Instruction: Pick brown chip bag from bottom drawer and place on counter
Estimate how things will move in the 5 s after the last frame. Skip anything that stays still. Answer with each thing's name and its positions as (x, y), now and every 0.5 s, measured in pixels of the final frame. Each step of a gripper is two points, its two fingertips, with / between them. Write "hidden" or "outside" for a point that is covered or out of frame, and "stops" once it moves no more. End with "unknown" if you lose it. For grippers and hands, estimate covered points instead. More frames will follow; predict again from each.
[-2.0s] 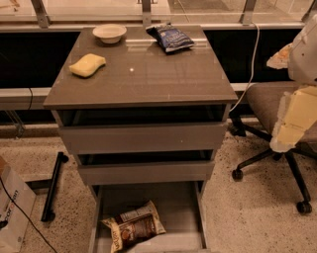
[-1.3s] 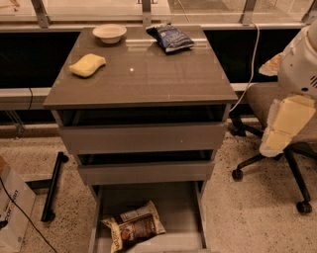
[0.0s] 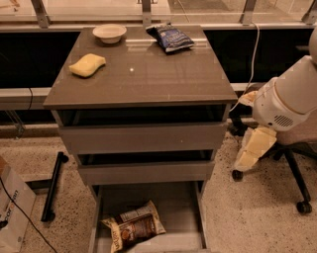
white gripper with yellow fingers: (239, 169)/(238, 100) (222, 180)/(221, 116) (203, 193)/(203, 131) (200, 193)/(201, 132) (191, 198)/(193, 139) (181, 204)/(185, 150) (174, 211)/(180, 162) (171, 215)/(177, 167) (164, 222)/(170, 176) (158, 229)/(164, 187) (150, 236)/(158, 199)

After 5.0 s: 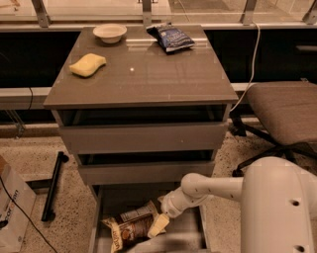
brown chip bag: (134, 227) (134, 227) (134, 227) (130, 231) (125, 234) (124, 236) stops
white gripper with yellow fingers: (150, 236)/(158, 199) (144, 240)/(152, 208) (136, 239)/(146, 209) (134, 237)/(141, 213) (132, 235)/(136, 218) (133, 232)/(135, 221) (134, 228)/(133, 224) (133, 226)/(133, 221) (129, 231)/(132, 220) (126, 241)/(137, 211) (123, 242)/(138, 206)

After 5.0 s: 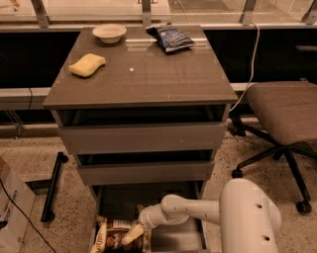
brown chip bag: (122, 237) (122, 237) (122, 238) (123, 235) (125, 230) (123, 232) (120, 241) (105, 251) (98, 251) (96, 242) (106, 217)
white gripper with yellow fingers: (123, 242)/(138, 206) (123, 240)/(135, 210) (124, 235)/(130, 218) (125, 231)/(130, 221) (129, 227)/(133, 222) (129, 229)/(132, 223) (126, 235)/(129, 227) (113, 244)/(118, 234) (106, 242)/(110, 232) (105, 234)/(109, 223) (117, 211)/(121, 200)

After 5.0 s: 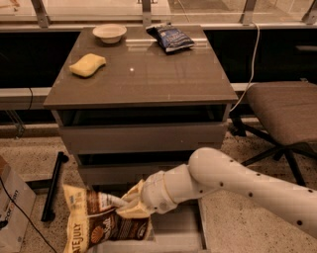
brown chip bag: (106, 217) (122, 181) (130, 152) (132, 133) (130, 130) (133, 103) (133, 72) (143, 57) (152, 47) (153, 45) (148, 49)
white gripper with yellow fingers: (117, 211)/(121, 200) (133, 176)/(137, 165) (142, 147)/(146, 136) (145, 129)/(149, 118) (142, 125)/(147, 116) (144, 99)/(148, 89) (144, 69)/(148, 57) (151, 52)/(157, 41) (159, 41)/(164, 31) (160, 38)/(166, 28) (156, 41)/(161, 29)

